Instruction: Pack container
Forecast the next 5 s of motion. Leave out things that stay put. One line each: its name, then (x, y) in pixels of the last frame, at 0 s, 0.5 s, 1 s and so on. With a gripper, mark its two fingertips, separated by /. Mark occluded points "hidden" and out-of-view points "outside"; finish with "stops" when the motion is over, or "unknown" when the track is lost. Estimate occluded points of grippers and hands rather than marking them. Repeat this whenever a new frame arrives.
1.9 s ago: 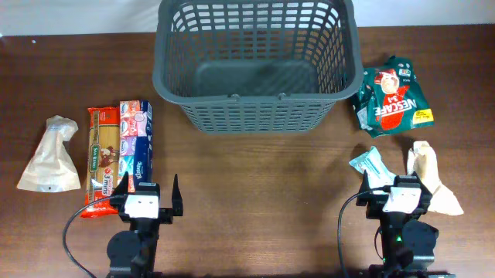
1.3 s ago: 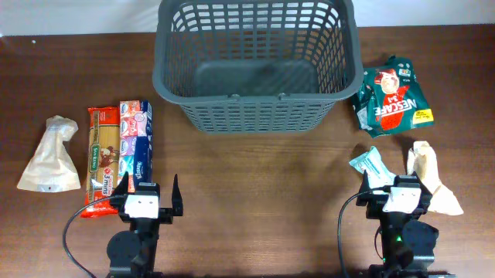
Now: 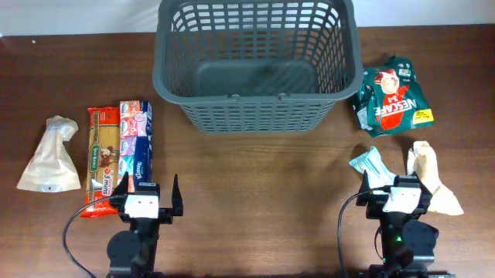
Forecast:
green Nescafe coffee bag: (392, 97) (392, 97) (392, 97) (392, 97) (392, 98) (388, 96) (395, 92) (417, 65) (399, 36) (352, 15) (281, 49)
robot's right gripper: (367, 172)/(411, 173) (340, 176)/(376, 168) (381, 119)/(421, 128) (407, 74)/(445, 84) (368, 97)/(403, 97) (365, 100)/(399, 97) (390, 96)/(390, 96) (420, 76)/(420, 76) (421, 21)/(421, 21) outside (277, 38)/(277, 38)

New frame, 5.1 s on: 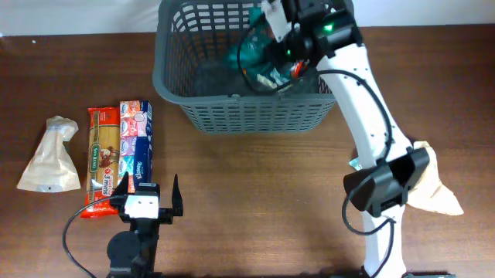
green Nescafe coffee bag: (267, 56) (277, 81) stops
crumpled beige pouch: (429, 182) (429, 182) (429, 182) (429, 182) (429, 182) (436, 109) (442, 35) (361, 54) (279, 73) (264, 77) (264, 76)
robot's right gripper: (278, 48)/(279, 48) (279, 52)/(301, 41) (453, 24)/(493, 23) (421, 143)/(451, 150) (413, 166)/(444, 170) (423, 162)/(424, 162) outside (272, 25)/(272, 25) (249, 72)/(260, 58) outside (397, 114)/(431, 114)

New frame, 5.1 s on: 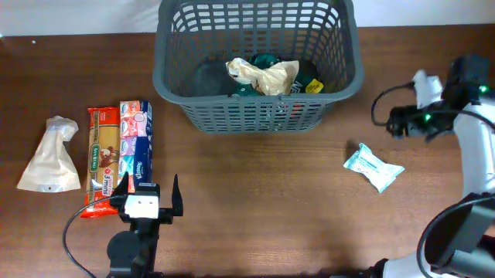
small light teal packet: (374, 168) (374, 168) (374, 170) (408, 94) (312, 33) (276, 52) (273, 59) stops
robot's left gripper: (130, 174)/(173, 175) (130, 174)/(173, 175) (130, 174)/(173, 175) (130, 174)/(174, 175) (130, 174)/(173, 175) (130, 174)/(173, 175) (130, 174)/(173, 175) (130, 174)/(173, 175) (131, 174)/(173, 174) (100, 150)/(142, 136) (98, 119)/(136, 107)
robot's right gripper: (388, 127)/(423, 124) (362, 166)/(386, 157) (366, 168)/(367, 168) (399, 91)/(400, 91) (313, 4)/(315, 3) (270, 58)/(270, 57) (286, 31)/(322, 15) (450, 6)/outside (411, 83)/(448, 97) (400, 103)/(436, 117) (400, 103)/(436, 117)

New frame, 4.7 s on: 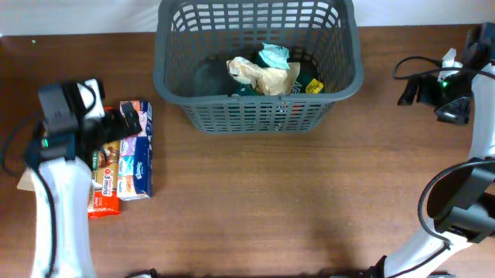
Kleenex tissue multipack: (135, 150) (135, 150) (135, 151) (112, 110) (139, 37) (230, 34) (233, 60) (237, 86) (239, 101) stops
robot's left gripper: (96, 128)/(136, 115) (108, 134)/(143, 124) (121, 155)/(147, 151) (118, 127)/(122, 126) outside (244, 36)/(245, 43) (220, 27)/(236, 66) (22, 37)/(82, 52) (83, 135)/(121, 132) (89, 153)/(125, 151) (105, 152)/(107, 152)

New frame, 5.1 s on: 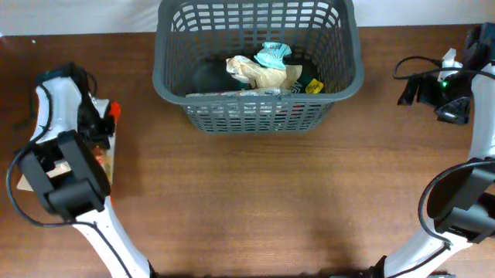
red spaghetti packet: (98, 154) (77, 23) (257, 37) (249, 55) (242, 73) (241, 76) stops
beige paper pouch: (51, 158) (51, 158) (51, 158) (51, 158) (51, 158) (51, 158) (51, 158) (51, 158) (53, 140) (68, 81) (144, 69)
robot's left gripper: (104, 148)/(106, 148) outside (260, 42)/(260, 44) (245, 33)/(254, 73) outside/(128, 24) (65, 138)/(97, 136) (33, 159)/(73, 149) (32, 157)/(71, 147) (57, 160)/(57, 160) (56, 54)/(56, 54) outside

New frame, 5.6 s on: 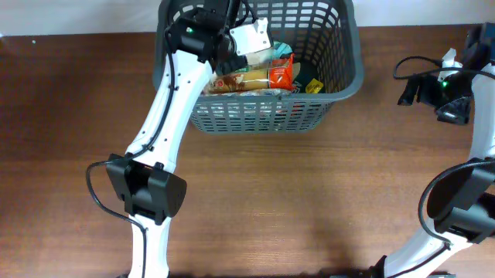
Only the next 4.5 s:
beige paper pouch: (236, 56) (226, 54) stops
robot's left gripper: (231, 38)/(238, 59) outside/(206, 7) (21, 52)/(81, 47) outside/(44, 55) stops
robot's right gripper: (400, 103)/(436, 117) (400, 103)/(436, 117) (399, 103)/(435, 117) (359, 93)/(399, 97) (376, 87)/(424, 88) (430, 85)/outside (377, 157)/(427, 154) (362, 174)/(405, 171) stops

